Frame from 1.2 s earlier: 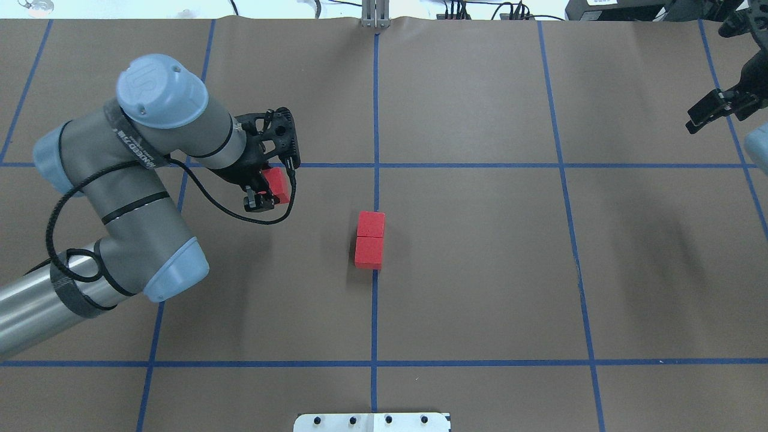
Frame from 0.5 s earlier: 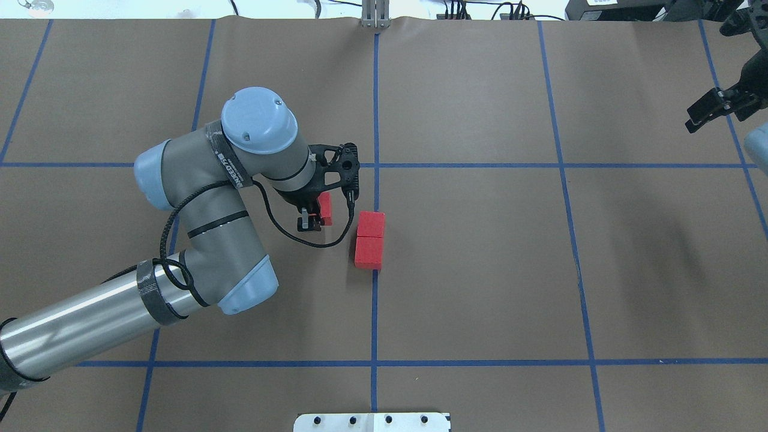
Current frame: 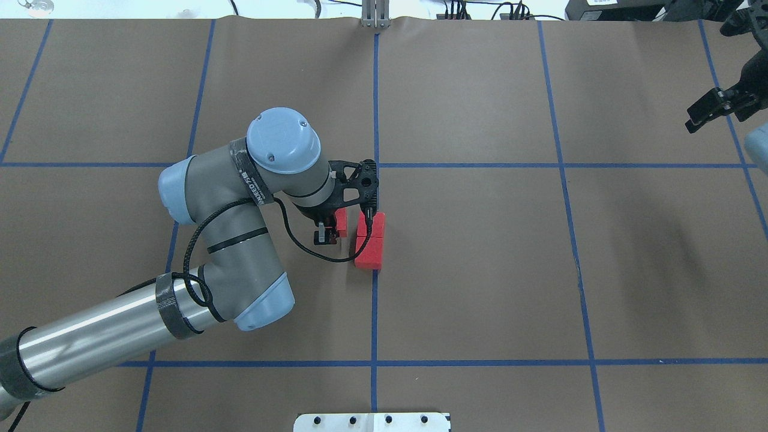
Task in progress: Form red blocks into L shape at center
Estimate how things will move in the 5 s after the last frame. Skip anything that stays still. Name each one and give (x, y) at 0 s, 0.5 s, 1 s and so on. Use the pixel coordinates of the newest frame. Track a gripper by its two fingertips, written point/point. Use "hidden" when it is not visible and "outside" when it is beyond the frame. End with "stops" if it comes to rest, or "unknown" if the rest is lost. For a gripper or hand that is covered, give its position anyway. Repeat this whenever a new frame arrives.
red block: (334, 222) (341, 224) (345, 226) (347, 228) (349, 229) stops
robot's left gripper: (335, 209)/(334, 234) (343, 211)/(342, 236) (346, 215)/(345, 240) (347, 218)/(345, 243) (350, 220)/(349, 245) (353, 219)/(352, 244) (355, 218)/(353, 242) (362, 204)/(360, 245) (366, 192)/(363, 236) (359, 173)/(357, 219) (347, 150)/(349, 197)

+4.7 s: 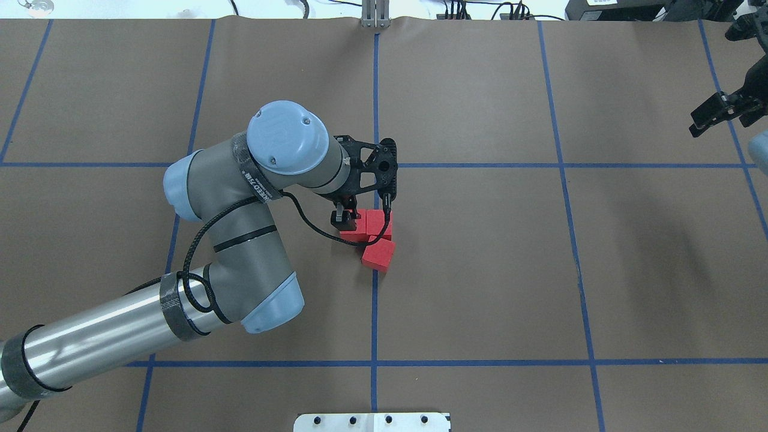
robot's left gripper: (357, 168)/(355, 214) (333, 133)/(343, 178) (295, 112)/(315, 145) (214, 80)/(246, 112) (66, 73)/(108, 94) outside outside outside outside stops
robot's right gripper: (695, 133)/(741, 123) (697, 136)/(744, 126) (698, 138)/(745, 129) (701, 142)/(748, 132) (703, 144)/(750, 135) (706, 148)/(752, 139) (716, 162)/(764, 153) (725, 166)/outside outside outside outside

